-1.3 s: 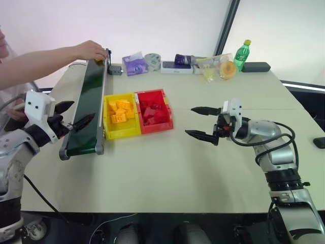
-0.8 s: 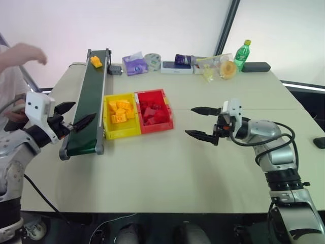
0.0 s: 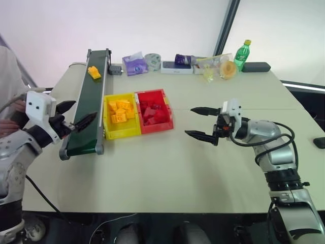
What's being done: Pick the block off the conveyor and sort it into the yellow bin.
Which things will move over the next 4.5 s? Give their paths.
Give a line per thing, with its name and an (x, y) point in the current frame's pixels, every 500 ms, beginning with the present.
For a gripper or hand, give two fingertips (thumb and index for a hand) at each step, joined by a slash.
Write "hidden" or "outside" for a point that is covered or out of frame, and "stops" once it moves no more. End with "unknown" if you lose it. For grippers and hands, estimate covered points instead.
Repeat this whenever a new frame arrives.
yellow-orange toy block: (94, 72) (92, 81) (91, 90) (89, 100) (87, 112) (86, 122) (90, 117) (103, 107) (112, 112) (115, 113)
left gripper: (77, 101)/(97, 112) (72, 106)/(94, 115) (67, 114)/(90, 120) (62, 114)/(87, 117) (67, 117)/(92, 120) (76, 121)/(94, 123) (85, 115)/(98, 113) (95, 101)/(112, 100) (99, 97)/(120, 97) (90, 98)/(114, 99)
hand on the right: (24, 103)/(25, 108) (15, 83)/(16, 87) (7, 70)/(5, 70) (4, 57)/(1, 55) (3, 52)/(1, 49) (3, 52)/(1, 49) (4, 51)/(1, 47) (4, 50)/(1, 46) outside outside
hand on the left: (16, 123)/(20, 127) (21, 122)/(25, 126) (20, 123)/(22, 128) (22, 115)/(25, 118) (24, 109)/(29, 113) (24, 109)/(29, 113) (25, 109)/(30, 113) (24, 110)/(29, 114) stops

